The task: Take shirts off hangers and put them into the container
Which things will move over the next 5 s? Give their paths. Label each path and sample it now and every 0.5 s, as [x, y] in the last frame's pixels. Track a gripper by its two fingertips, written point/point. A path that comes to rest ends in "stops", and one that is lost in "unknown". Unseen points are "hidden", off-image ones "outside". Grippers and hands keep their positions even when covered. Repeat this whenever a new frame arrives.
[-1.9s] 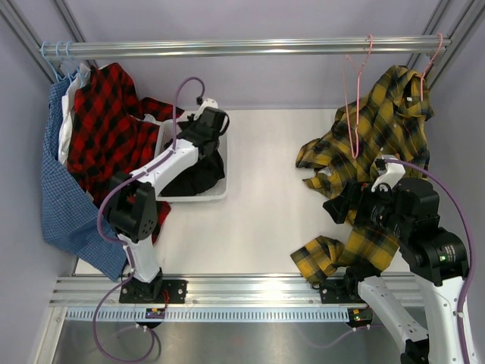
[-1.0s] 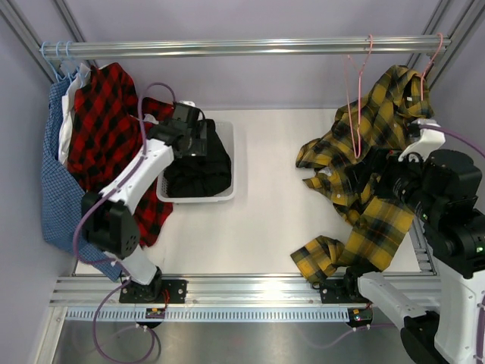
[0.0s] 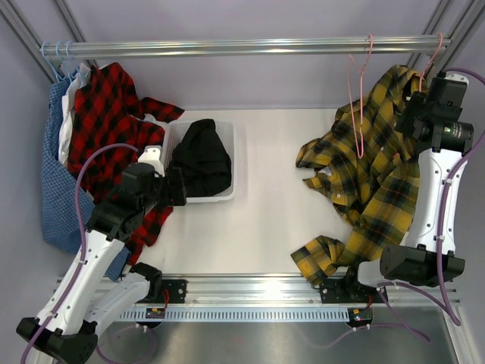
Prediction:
yellow plaid shirt: [368, 173] [366, 173] [360, 185] [348, 201] [330, 210] [315, 207] [315, 207] [313, 207] [312, 204] [314, 201] [314, 201]
pink wire hanger: [421, 93] [413, 84] [393, 126] [368, 174] [341, 182] [319, 170] [308, 159] [302, 166] [293, 166] [287, 164] [284, 161]
robot's left gripper: [158, 191]/[186, 191] [158, 194]/[186, 193] [162, 194]/[190, 194] [172, 180]/[200, 182] [186, 156]/[213, 160] [222, 142]/[246, 151] [280, 126]/[309, 136] [300, 135]/[301, 135] [285, 130]/[287, 130] stops
robot's right gripper: [404, 126]/[422, 133] [405, 113]/[405, 113] [389, 142]/[389, 142] [364, 198]/[364, 198] [340, 216]/[340, 216] [327, 201]/[327, 201] [318, 185]/[318, 185] [316, 194]/[316, 194] [318, 186]/[337, 179] [305, 168]/[321, 173] [310, 165]/[311, 165]

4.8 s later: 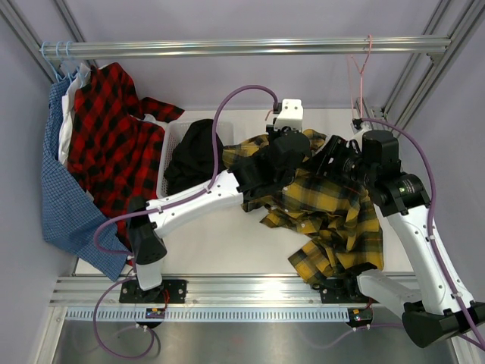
yellow plaid shirt: [314, 200] [313, 202] [313, 203] [312, 202] [312, 202] [312, 201] [314, 198] [312, 201] [308, 206] [308, 206] [303, 210]
pink wire hanger: [286, 163] [280, 156] [270, 155] [274, 157] [275, 158] [274, 156] [265, 148] [258, 157] [255, 169] [254, 171] [257, 179]
robot's left gripper: [285, 129]/[287, 129] [268, 122]/[270, 121] [257, 131]/[259, 130] [261, 126]/[261, 126] [264, 127]/[265, 127] [265, 128]/[266, 128] [268, 110]/[269, 110] [266, 138]/[266, 138] [263, 150]/[264, 150] [262, 152]/[263, 152] [259, 159]/[259, 160]
robot's right gripper: [303, 165]/[315, 171] [332, 165]/[332, 165] [352, 181]/[352, 181] [335, 175]/[345, 176] [315, 171]/[332, 168] [325, 165]/[328, 164] [365, 128]/[365, 128] [359, 160]/[359, 160] [357, 164]/[357, 164] [354, 160]/[354, 160] [348, 173]/[348, 173]

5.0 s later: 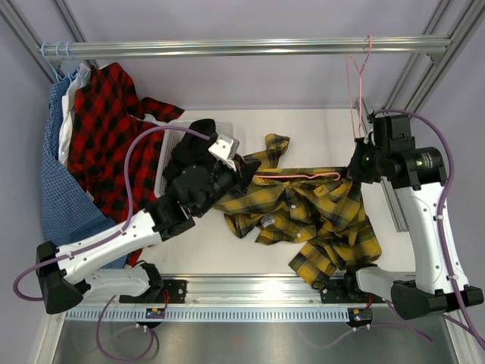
pink wire hanger: [258, 180] [273, 174] [285, 172] [297, 173] [308, 174] [319, 176] [337, 133] [344, 99] [346, 96] [350, 100] [349, 99]
robot's left gripper: [258, 160]/[259, 160] [269, 151]/[269, 151] [277, 142]/[278, 142] [289, 149]/[290, 150] [292, 148]/[293, 149] [266, 137]/[290, 149] [220, 149]/[247, 158] [203, 166]/[230, 174] [209, 179]/[235, 187] [238, 184]/[262, 196] [265, 187]/[289, 198]
robot's right gripper: [347, 175]/[347, 175] [344, 192]/[344, 192] [374, 177]/[402, 187] [330, 180]/[354, 179] [316, 194]/[316, 194] [333, 203]/[333, 203] [365, 162]/[365, 162] [344, 116]/[344, 116] [343, 125]/[343, 125] [349, 125]/[358, 127] [347, 150]/[378, 152]

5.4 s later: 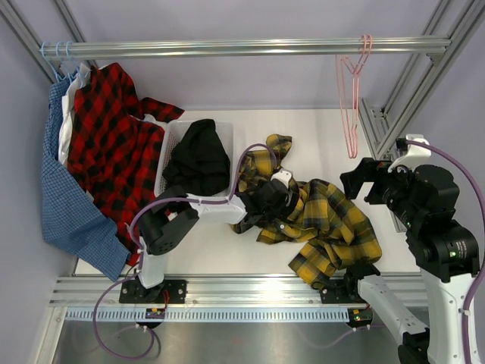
yellow plaid shirt: [305, 212] [296, 204] [280, 195] [252, 186] [239, 182] [238, 181] [238, 180] [237, 179] [224, 167] [212, 157] [209, 155]
robot's left gripper: [270, 204]/[292, 213] [274, 211]/[275, 211] [224, 143]/[224, 143] [190, 157]/[190, 157] [185, 168]/[201, 164] [175, 156]/[203, 154] [266, 207]/[285, 225] [278, 220]/[295, 236] [268, 215]/[268, 215] [186, 129]/[186, 129] [185, 172]/[186, 172]
robot's right gripper: [343, 174]/[373, 174] [343, 180]/[373, 179] [346, 176]/[377, 175] [346, 175]/[377, 174] [345, 179]/[376, 178] [346, 180]/[377, 179] [344, 183]/[375, 181] [340, 190]/[369, 186] stops

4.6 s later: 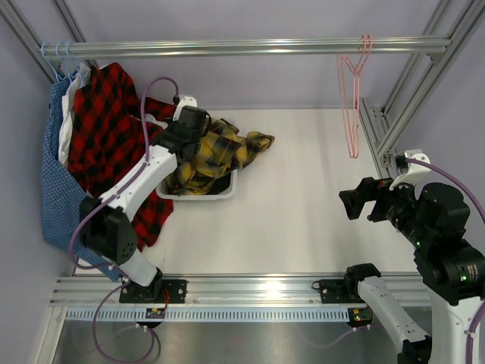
yellow plaid shirt: [209, 155] [209, 155] [209, 155] [209, 155] [209, 155] [209, 155] [203, 152] [200, 160] [208, 156] [211, 158] [211, 158]
black shirt: [200, 160] [201, 160] [201, 160] [202, 160] [202, 160] [202, 160] [202, 160] [204, 159] [212, 153] [215, 155] [215, 155]
white plastic basket: [199, 158] [199, 158] [200, 158] [200, 158] [200, 158] [200, 158] [199, 158] [199, 158] [207, 153] [211, 155] [211, 155]
robot's left gripper: [174, 141]/[174, 141] [179, 171]/[187, 172] [167, 144]/[195, 145] [247, 134]/[270, 147] [248, 139]/[266, 153] [255, 147]/[255, 147] [214, 115]/[214, 115] [190, 164]/[190, 164] [200, 159]/[203, 160] [180, 150]/[204, 152] [165, 132]/[195, 130]
robot's right gripper: [342, 191]/[372, 187] [340, 189]/[370, 185] [339, 189]/[369, 184] [334, 193]/[362, 187] [331, 200]/[357, 194] [332, 206]/[359, 200] [334, 201]/[362, 196] [332, 197]/[359, 192] [328, 193]/[354, 189] [329, 190]/[355, 186] [339, 186]/[368, 181]

